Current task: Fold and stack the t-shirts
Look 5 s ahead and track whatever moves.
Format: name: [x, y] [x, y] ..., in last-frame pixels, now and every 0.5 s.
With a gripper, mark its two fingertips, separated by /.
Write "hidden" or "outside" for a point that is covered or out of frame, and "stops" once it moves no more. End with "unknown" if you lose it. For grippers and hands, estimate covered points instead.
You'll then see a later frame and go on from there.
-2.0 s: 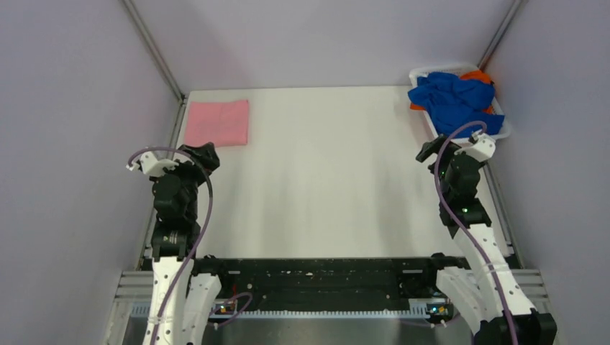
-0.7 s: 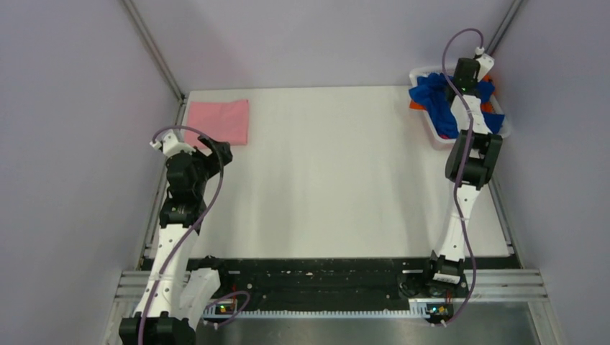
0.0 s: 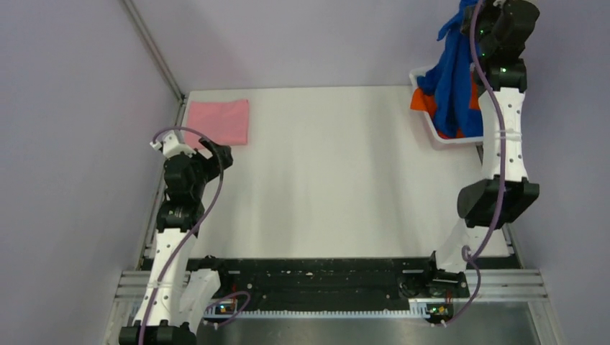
blue t-shirt with panda print: [459, 78] [349, 93] [298, 167] [312, 182] [315, 186] [313, 186] [312, 186] [300, 173] [303, 132] [323, 180] [318, 186]
robot's left gripper: [206, 161]/[228, 147] [213, 165]/[233, 151] [215, 172]/[234, 156] [233, 196]/[251, 179] [244, 188]/[256, 177] [253, 176]/[253, 176] [251, 169]/[251, 169] [225, 128]/[225, 128] [143, 101]/[143, 101] [103, 110]/[103, 110] [180, 84]/[180, 84]
robot's right gripper: [464, 10]/[465, 10] [346, 17]/[346, 17] [355, 106]/[356, 105] [380, 158]/[407, 162] [373, 157]/[399, 159] [348, 168]/[369, 167] [368, 167]/[369, 167] [397, 129]/[397, 129] [472, 68]/[472, 68] [557, 61]/[558, 61] [446, 53]/[446, 53]

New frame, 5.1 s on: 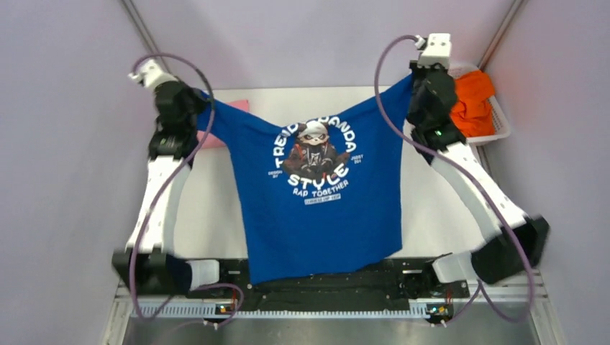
blue t-shirt with panda print: [316, 186] [335, 155] [339, 161] [342, 169] [346, 174] [335, 172] [335, 171] [334, 166] [329, 150] stops
robot's left gripper: [196, 91]/[196, 91] [228, 132]/[246, 118] [274, 118]/[294, 107] [287, 145]/[306, 134] [308, 195]/[329, 188] [339, 193]/[362, 190] [293, 179]/[317, 172] [285, 169]/[306, 159] [273, 147]/[293, 135] [260, 175]/[283, 163] [254, 223]/[274, 214]
robot's right gripper: [435, 59]/[435, 59] [388, 108]/[413, 105] [389, 123]/[416, 129] [371, 167]/[395, 176] [356, 146]/[378, 154] [341, 119]/[362, 123] [365, 142]/[390, 147] [367, 167]/[391, 175] [371, 144]/[394, 152] [396, 147]/[420, 160] [398, 162]/[422, 176]

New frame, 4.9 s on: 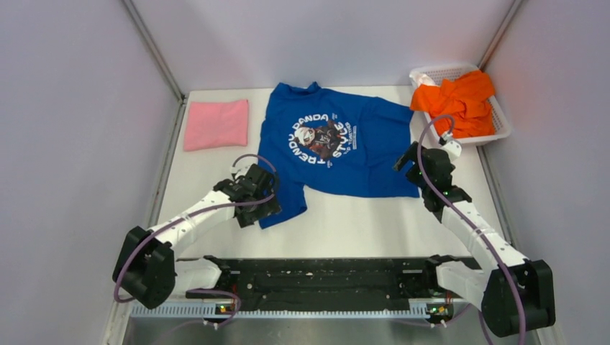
blue t-shirt with panda print: [328, 148] [328, 148] [328, 147] [329, 146] [330, 146] [330, 146] [331, 145] [326, 123] [318, 128] [312, 180] [321, 201]
robot's left gripper: [254, 222]/[276, 212] [259, 225]/[271, 219] [269, 219]/[269, 219] [271, 209]/[271, 209] [271, 205]/[271, 205] [271, 205]/[271, 205] [269, 197]/[269, 197] [242, 135]/[242, 135] [168, 78]/[168, 78] [79, 83]/[79, 83] [187, 70]/[187, 70]
robot's right gripper: [399, 159]/[422, 174] [398, 167]/[421, 181] [399, 168]/[422, 183] [401, 181]/[421, 193] [407, 187]/[423, 197] [409, 191]/[419, 197] [410, 188]/[411, 188] [426, 131]/[426, 131] [479, 90]/[479, 90] [525, 109]/[525, 109] [463, 115]/[464, 115]

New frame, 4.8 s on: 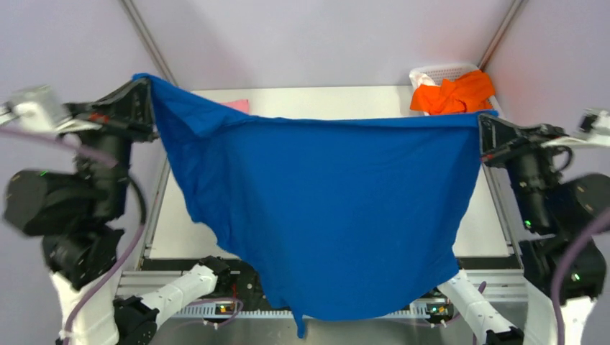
blue t-shirt with panda print: [318, 200] [327, 202] [329, 200] [329, 197] stops
robot's left gripper: [146, 73]/[146, 73] [233, 100]/[233, 100] [250, 110]/[250, 110] [258, 96]/[260, 95] [259, 115]/[281, 107] [276, 123]/[295, 112] [286, 122]/[302, 109] [295, 97]/[306, 81] [281, 105]/[298, 91] [281, 122]/[297, 107] [285, 122]/[300, 107]
robot's right gripper: [484, 111]/[484, 111] [428, 140]/[428, 140] [414, 138]/[414, 138] [414, 127]/[415, 128] [396, 120]/[421, 129] [380, 141]/[404, 149] [381, 140]/[405, 148] [383, 141]/[407, 150] [377, 142]/[402, 148] stops

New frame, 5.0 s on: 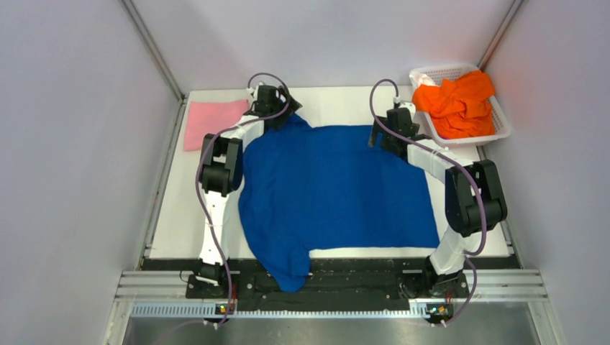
blue t-shirt with panda print: [330, 193] [330, 191] [330, 189] [330, 189] [330, 187] [329, 177] [327, 165] stops
robot's left gripper: [286, 121]/[300, 106] [296, 108]/[309, 93] [301, 99]/[316, 87] [268, 121]/[290, 109] [263, 154]/[284, 144] [258, 135]/[278, 124] [261, 121]/[279, 108] [274, 157]/[299, 150] [263, 240]/[288, 237] [265, 251]/[278, 250] [277, 250]/[277, 250]
robot's right gripper: [373, 141]/[399, 146] [376, 142]/[402, 146] [378, 142]/[404, 147] [379, 151]/[405, 157] [376, 154]/[400, 159] [375, 136]/[399, 142] [374, 131]/[397, 136] [389, 153]/[414, 162] [404, 159]/[428, 174] stops

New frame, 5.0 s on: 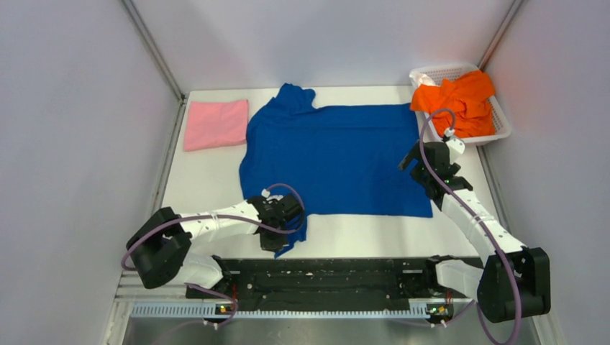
blue t-shirt with panda print: [327, 164] [325, 167] [324, 168] [324, 168] [325, 170] [325, 173] [327, 167] [326, 157] [325, 151] stops
robot's left gripper: [277, 250]/[277, 250] [259, 252]/[259, 252] [267, 251]/[267, 251] [271, 249]/[271, 249] [270, 254]/[270, 254] [271, 266]/[271, 266] [291, 205]/[291, 205] [282, 160]/[282, 160] [274, 143]/[274, 143] [270, 134]/[276, 132] [266, 144]/[285, 135]
robot's right gripper: [406, 162]/[430, 178] [409, 173]/[431, 191] [413, 208]/[432, 227] [414, 217]/[426, 229] [419, 217]/[419, 217] [421, 221]/[421, 221] [414, 204]/[414, 204] [415, 181]/[415, 181] [418, 171]/[418, 171] [417, 168]/[421, 171] [407, 150]/[427, 168]

